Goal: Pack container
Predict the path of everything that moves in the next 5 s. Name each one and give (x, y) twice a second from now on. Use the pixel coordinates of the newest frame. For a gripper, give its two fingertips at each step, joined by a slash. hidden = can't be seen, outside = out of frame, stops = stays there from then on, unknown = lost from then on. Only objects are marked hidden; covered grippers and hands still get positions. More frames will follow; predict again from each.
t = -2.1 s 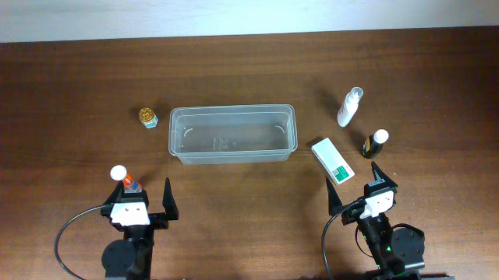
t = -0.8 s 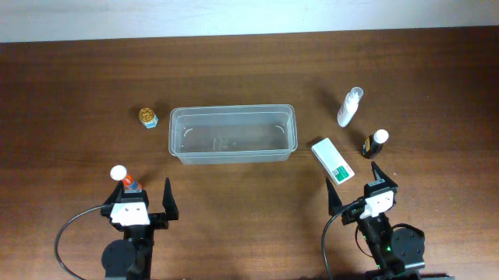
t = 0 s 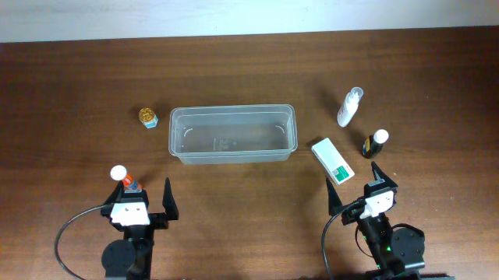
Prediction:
robot's right gripper: (329, 179)/(368, 166) (329, 179)/(367, 166) (329, 179)/(367, 166) (334, 175)/(374, 164) (342, 144)/(384, 137) (335, 86)/(378, 81) (335, 93)/(374, 96) (339, 101)/(374, 107) (336, 109)/(367, 115) (337, 109)/(360, 113) (338, 109)/(354, 112)

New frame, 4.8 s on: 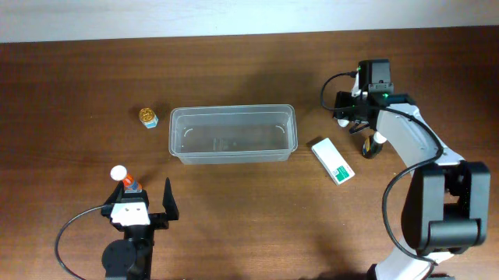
white spray bottle: (349, 107) (349, 107) (349, 107) (352, 104) (340, 93) (305, 111) (289, 119) hidden hidden hidden hidden
robot's right gripper: (337, 107)/(358, 110) (339, 108)/(352, 110) (342, 109)/(349, 109) (344, 106)/(351, 106) (339, 94)/(346, 94) (297, 118)/(304, 117) (281, 120)/(288, 119) (275, 118)/(282, 118) (275, 123)/(281, 123) stops

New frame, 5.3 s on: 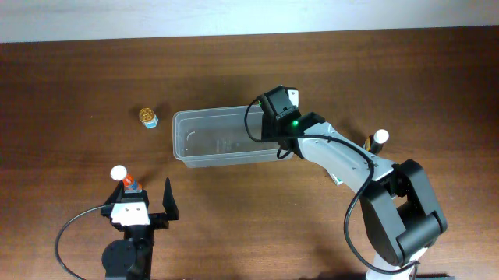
robot's right gripper: (270, 125)/(286, 126) (268, 120)/(285, 121) (271, 101)/(292, 100) (347, 100)/(377, 104) (380, 122)/(409, 130) (369, 144)/(393, 153) (361, 148)/(383, 153) (360, 143)/(379, 146) (362, 142)/(377, 143) (366, 135)/(375, 136) (368, 135)/(374, 136)

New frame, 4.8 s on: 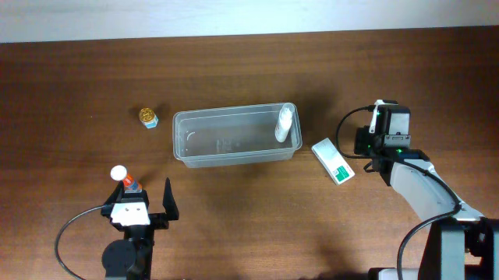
dark bottle with white cap: hidden hidden (351, 117) hidden hidden hidden hidden hidden hidden hidden (277, 137)
robot's right gripper: (368, 134)/(374, 135) (369, 135)/(376, 135) (355, 109)/(361, 110) (295, 124)/(301, 123) (273, 123)/(279, 121) (275, 129)/(281, 127) (273, 128)/(279, 127) (270, 134)/(276, 132) (268, 134)/(279, 132) (267, 135)/(280, 132) (269, 121)/(287, 116)

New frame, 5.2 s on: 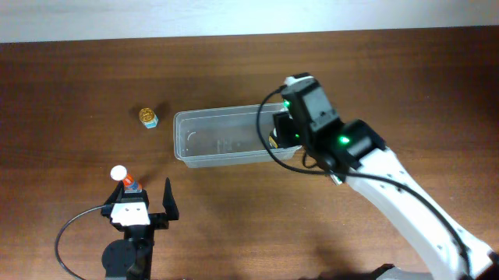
white and green box: (333, 161) (333, 161) (333, 161) (333, 161) (333, 161) (334, 160) (336, 160) (337, 156) (310, 135) (276, 110) (241, 127)
robot's right gripper: (279, 120)/(304, 115) (331, 144)/(364, 143) (325, 155)/(354, 154) (318, 164)/(344, 158) (318, 167)/(343, 161) (329, 167)/(347, 163) (328, 170)/(344, 169) (330, 168)/(344, 169) (341, 129)/(356, 128) (272, 129)/(286, 119) (243, 139)/(254, 127)

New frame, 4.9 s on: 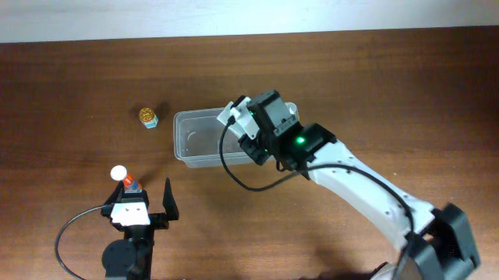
white and green box: (241, 127) (240, 126) (239, 127) (240, 131) (240, 135) (238, 138) (236, 141) (235, 143) hidden hidden hidden
robot's right gripper: (243, 140)/(254, 128) (243, 136)/(253, 124) (243, 135)/(251, 121) (243, 133)/(246, 118) (240, 141)/(242, 127) (239, 143)/(242, 125) (236, 146)/(240, 115) (218, 140)/(233, 109) (204, 140)/(207, 138) (206, 149)/(206, 149) (206, 152)/(206, 152)

